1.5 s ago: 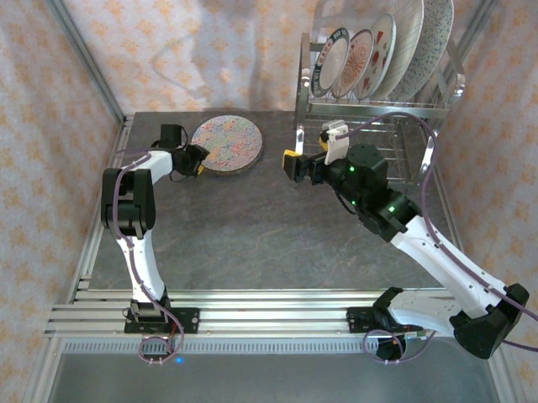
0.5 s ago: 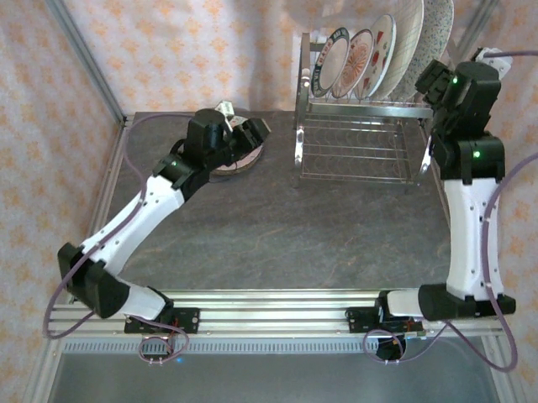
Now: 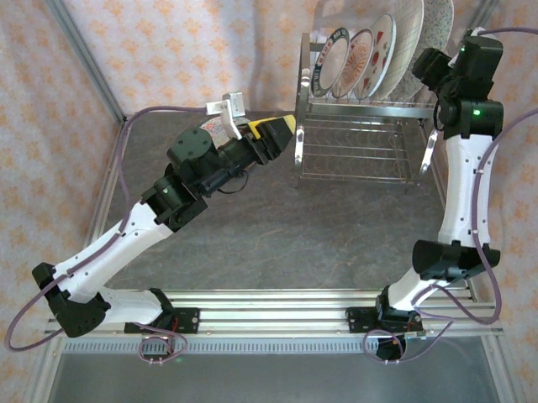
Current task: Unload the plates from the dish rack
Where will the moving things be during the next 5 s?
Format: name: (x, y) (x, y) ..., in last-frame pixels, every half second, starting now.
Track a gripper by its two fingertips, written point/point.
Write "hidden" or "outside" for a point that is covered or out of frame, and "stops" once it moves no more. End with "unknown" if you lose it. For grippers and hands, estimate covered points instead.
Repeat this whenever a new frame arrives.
blue speckled plate: (419, 45) (421, 45) (422, 44) (427, 42) (468, 42) (490, 84) (480, 106) (471, 113) (461, 106) (414, 80) (316, 45)
robot's left gripper: (276, 119)/(291, 117) (278, 113)/(297, 116) (278, 113)/(297, 115) (288, 111)/(306, 111) (317, 107)/(331, 100) (387, 146)/(401, 133) (408, 152)/(419, 139) (416, 132)/(416, 132) (407, 127)/(407, 127) (368, 100)/(368, 100) (274, 62)/(274, 62)
robot's right gripper: (427, 59)/(451, 72) (424, 57)/(431, 60) (429, 59)/(431, 59) (437, 52)/(440, 52) (475, 55)/(478, 56) (489, 109)/(491, 111) (482, 132)/(483, 134) (476, 136)/(477, 138) (456, 131)/(470, 153) (418, 107)/(438, 126) (345, 95)/(366, 104)

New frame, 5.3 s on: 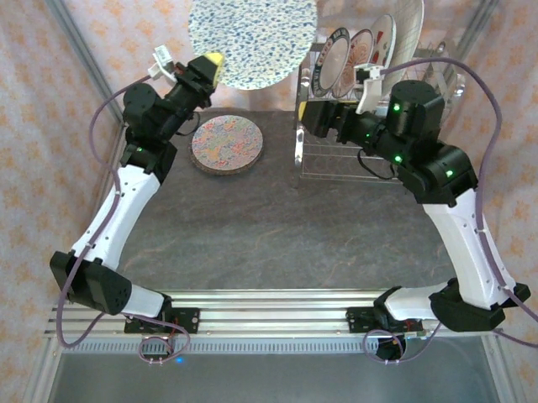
blue speckled plate: (253, 34) (219, 67) (217, 100) (222, 125) (224, 134) (225, 138) (226, 139) stops
robot's left gripper: (219, 57)/(219, 56) (186, 88)/(186, 87) (196, 126)/(196, 126) (202, 139)/(202, 139) (207, 151)/(207, 151) (206, 150)/(206, 150) (207, 150)/(207, 149) (207, 153)/(208, 151) (207, 156)/(210, 148) (204, 160)/(209, 151) (202, 164)/(208, 155)
robot's right gripper: (303, 106)/(328, 106) (296, 126)/(325, 110) (295, 136)/(324, 117) (299, 140)/(329, 122) (301, 139)/(331, 122) (301, 138)/(331, 122) (302, 138)/(332, 123) (302, 138)/(333, 123) (303, 138)/(333, 124) (303, 137)/(334, 123) (308, 132)/(340, 120)

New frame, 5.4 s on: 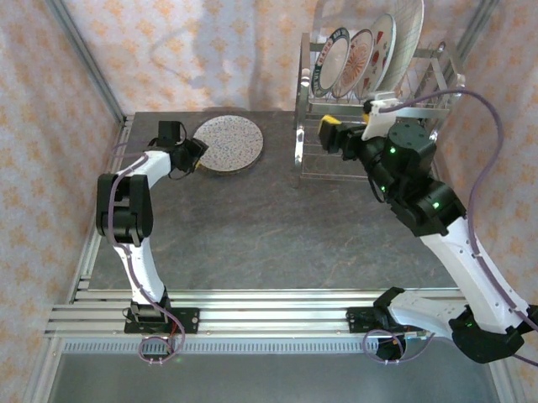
white plaid plate: (395, 45) (395, 45) (395, 45) (396, 45) (397, 45) (397, 45) (402, 41) (432, 32) (466, 50) (467, 78) (462, 91)
robot's left gripper: (198, 160)/(205, 150) (220, 114)/(232, 101) (274, 134)/(294, 135) (276, 127)/(297, 130) (274, 125)/(295, 128) (274, 125)/(295, 128) (274, 125)/(296, 127) (292, 122)/(312, 123) (363, 128)/(376, 115) (408, 139)/(415, 122) (412, 130)/(412, 126)
robot's right gripper: (328, 118)/(362, 113) (416, 69)/(451, 86) (409, 43)/(436, 55) (403, 45)/(420, 52) (412, 50)/(414, 50) (410, 50)/(411, 50) (418, 44)/(419, 44) (445, 36)/(447, 36) (488, 63)/(490, 64) (484, 106)/(485, 107) (481, 117)/(482, 118)

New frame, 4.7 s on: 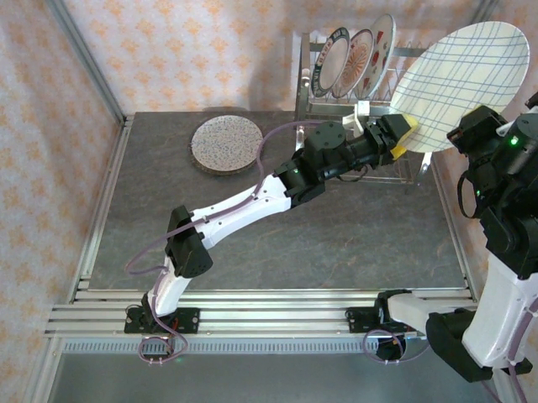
white plaid plate: (460, 87) (463, 94) (458, 98) (407, 72) (294, 41) (230, 65) (218, 106) (225, 130) (225, 135) stops
robot's left gripper: (411, 134)/(414, 122) (408, 128)/(409, 126) (401, 129)/(401, 128) (363, 106)/(363, 106) (265, 69)/(265, 68) (193, 88)/(192, 87) (200, 129)/(200, 129) (209, 148)/(210, 147) (210, 150)/(210, 150) stops
robot's right gripper: (479, 111)/(480, 112) (480, 122)/(481, 123) (472, 130)/(481, 142) (434, 108)/(457, 127) (381, 95)/(408, 105) (289, 129)/(323, 113) (277, 158)/(308, 133) (279, 158)/(311, 135) (282, 155)/(314, 133) stops

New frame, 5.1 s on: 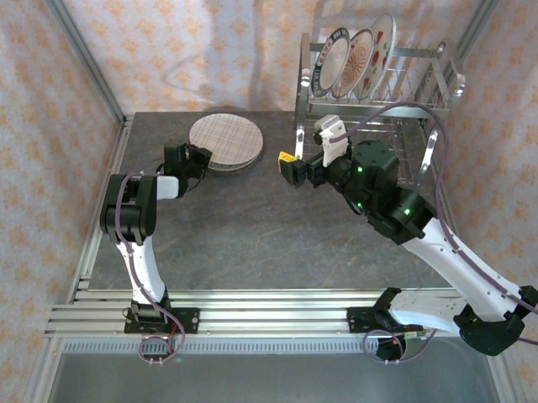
robot's left gripper: (210, 153)/(210, 153) (209, 158)/(211, 151) (207, 162)/(211, 151) (205, 164)/(210, 154) (203, 167)/(209, 156) (194, 163)/(204, 148) (229, 133)/(245, 122) (253, 123)/(275, 130) (255, 118)/(279, 126) stops
robot's right gripper: (284, 153)/(317, 132) (284, 153)/(317, 132) (284, 152)/(318, 132) (285, 151)/(319, 132) (289, 147)/(324, 131) (378, 89)/(415, 98) (394, 47)/(426, 60) (382, 53)/(408, 62) (378, 60)/(396, 65) (385, 63)/(389, 64) (384, 61)/(388, 62)

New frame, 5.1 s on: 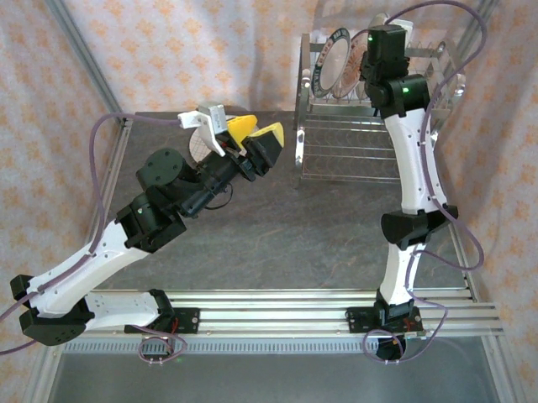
watermelon pattern plate: (375, 55) (380, 48) (405, 37) (426, 42) (430, 67) (437, 71) (402, 80) (351, 94) (309, 119) (283, 167) (261, 208)
robot's left gripper: (255, 117)/(278, 124) (264, 118)/(285, 124) (307, 126)/(325, 125) (376, 126)/(387, 108) (401, 114)/(405, 96) (404, 105)/(404, 105) (391, 109)/(391, 108) (337, 118)/(338, 117) (262, 129)/(263, 128) (243, 179)/(243, 178) (237, 217)/(238, 217)
robot's right gripper: (384, 60)/(387, 60) (389, 53)/(392, 53) (418, 39)/(422, 40) (455, 52)/(459, 54) (450, 85)/(454, 87) (452, 98)/(455, 101) (441, 101)/(445, 105) (393, 89)/(423, 105) (355, 96)/(385, 103) (320, 143)/(348, 133) (308, 167)/(333, 146)

